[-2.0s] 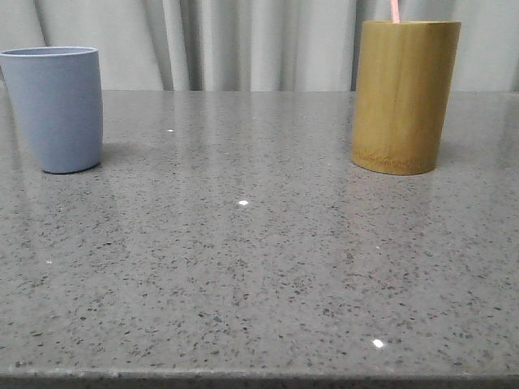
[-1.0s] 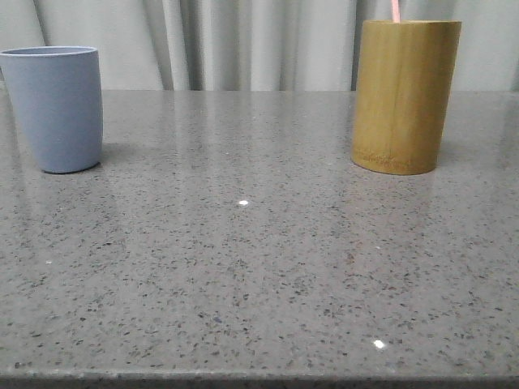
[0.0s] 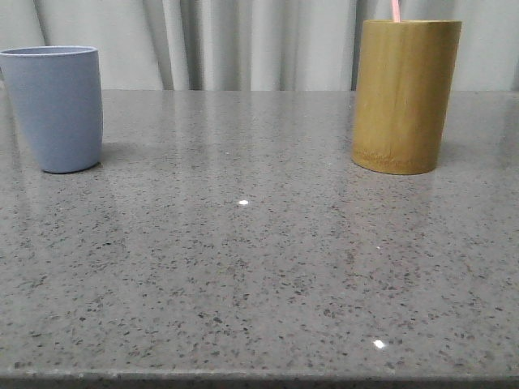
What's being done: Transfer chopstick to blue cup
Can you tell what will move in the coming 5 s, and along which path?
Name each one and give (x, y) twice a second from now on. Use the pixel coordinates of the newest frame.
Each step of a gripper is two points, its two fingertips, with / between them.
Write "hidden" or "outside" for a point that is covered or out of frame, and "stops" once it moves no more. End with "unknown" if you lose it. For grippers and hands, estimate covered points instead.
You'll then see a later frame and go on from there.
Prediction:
blue plastic cup: (57, 108) (57, 108) (57, 108) (67, 97) (79, 85) (117, 79) (235, 100) (241, 105) stops
left gripper: outside outside outside outside outside (65, 58)/(84, 47) (192, 78)/(211, 69) (199, 80)/(226, 71) outside outside outside

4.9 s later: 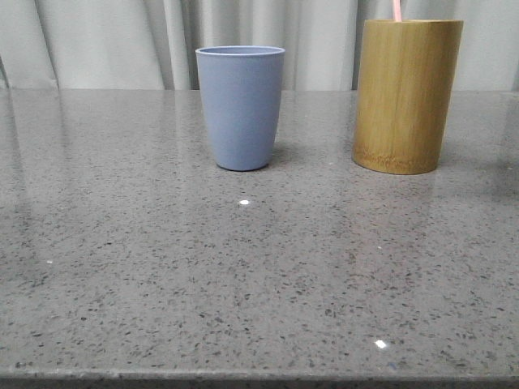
pink chopstick: (400, 50) (400, 50) (400, 50) (396, 45) (405, 11) hidden (247, 37) (238, 45) (230, 53) stops
right gripper: outside outside (356, 2)/(392, 2) (370, 1)/(379, 1) outside outside outside outside outside outside outside

